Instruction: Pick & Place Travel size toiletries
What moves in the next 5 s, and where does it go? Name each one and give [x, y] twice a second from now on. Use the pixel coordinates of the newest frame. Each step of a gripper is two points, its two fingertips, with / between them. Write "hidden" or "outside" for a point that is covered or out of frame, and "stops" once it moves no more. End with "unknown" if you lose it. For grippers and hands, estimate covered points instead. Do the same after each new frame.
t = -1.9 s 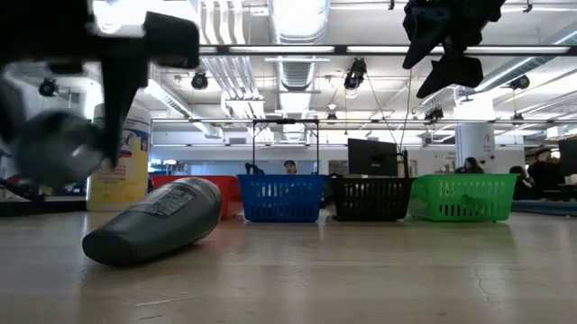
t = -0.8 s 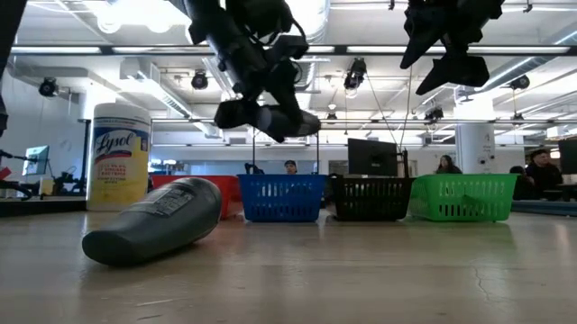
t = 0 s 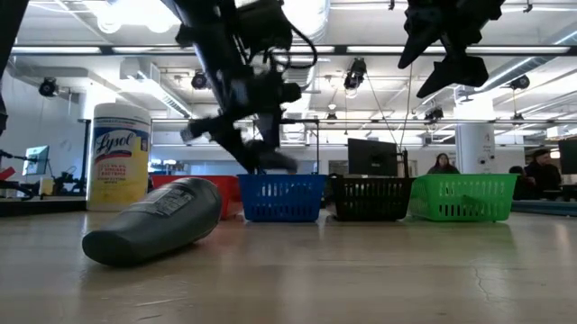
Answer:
gray travel-size bottle: [270, 161] [272, 170] [274, 175] [276, 180] stops
gray travel-size bottle with barcode: [155, 221] [155, 221] [155, 221] [155, 221] [155, 221] [155, 221] [155, 221] [184, 212] [218, 217] [253, 221] [272, 221]
robot's left gripper: [276, 159]/[254, 171] [284, 163]/[260, 175] [294, 157]/[263, 174] [271, 91]/[260, 107] [227, 94]/[214, 87] [161, 149]/[153, 118] [183, 149]/[94, 155] [226, 185]/[146, 205] [242, 165]/[162, 183] [244, 161]/[155, 141] [264, 211]/[210, 213]
robot's right gripper: [401, 70]/[418, 97] [403, 73]/[419, 97] [407, 73]/[422, 98] [408, 68]/[425, 98] [407, 62]/[425, 97] [431, 55]/[447, 95] [446, 59]/[456, 97] [455, 52]/[463, 98] [450, 55]/[461, 101] [449, 55]/[462, 103] [451, 59]/[464, 105]

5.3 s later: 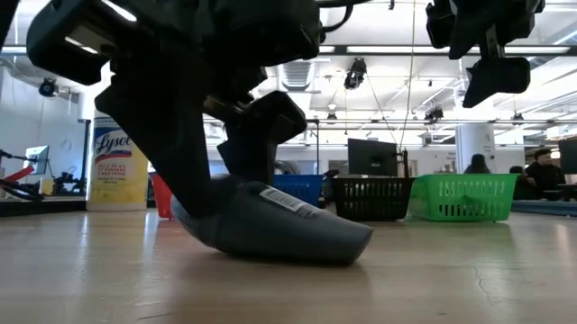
gray travel-size bottle: [278, 183] [278, 183] [278, 183] [278, 183] [278, 183] [278, 183] [268, 182] [265, 182] [262, 182] [255, 181] [253, 181]
gray travel-size bottle with barcode: [267, 221] [267, 221] [281, 178] [321, 115] [311, 127] [298, 143] [289, 154] [288, 153] [287, 160] [284, 180] [282, 184]
blue plastic basket: [279, 198] [279, 198] [279, 198] [279, 198] [279, 198] [279, 198] [277, 198] [277, 198] [273, 198] [264, 198] [262, 198]
red plastic basket: [197, 197] [197, 197] [197, 197] [197, 197] [197, 197] [197, 197] [197, 197] [197, 197] [193, 197] [185, 197] [184, 197]
robot's left gripper: [262, 219]/[204, 218] [266, 234]/[205, 239] [272, 211]/[232, 215] [304, 127]/[321, 117] [307, 134]/[304, 138] [303, 135]/[280, 147] [295, 147]/[270, 157] [303, 138]/[278, 151] [297, 151]/[272, 164] [300, 152]/[269, 169] [302, 117]/[274, 139]
robot's right gripper: [453, 61]/[467, 107] [453, 65]/[465, 107] [456, 62]/[468, 106] [430, 46]/[452, 83] [427, 40]/[450, 80] [434, 49]/[456, 83] [438, 55]/[463, 88] [438, 55]/[464, 89] [443, 63]/[470, 92] stops

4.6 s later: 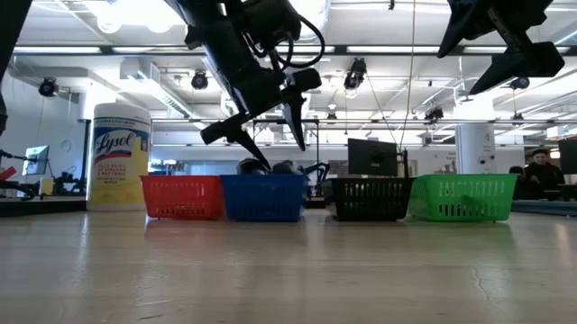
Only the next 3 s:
robot's left gripper: [301, 150]/[269, 169] [301, 99]/[277, 122] [284, 18]/outside outside [191, 35]/outside [172, 65]/[160, 31] unknown
robot's right gripper: [441, 60]/[472, 94] [446, 58]/[469, 92] [423, 17]/[428, 59] outside/[429, 37] [474, 4]/[454, 37] [479, 10]/[452, 45] unknown

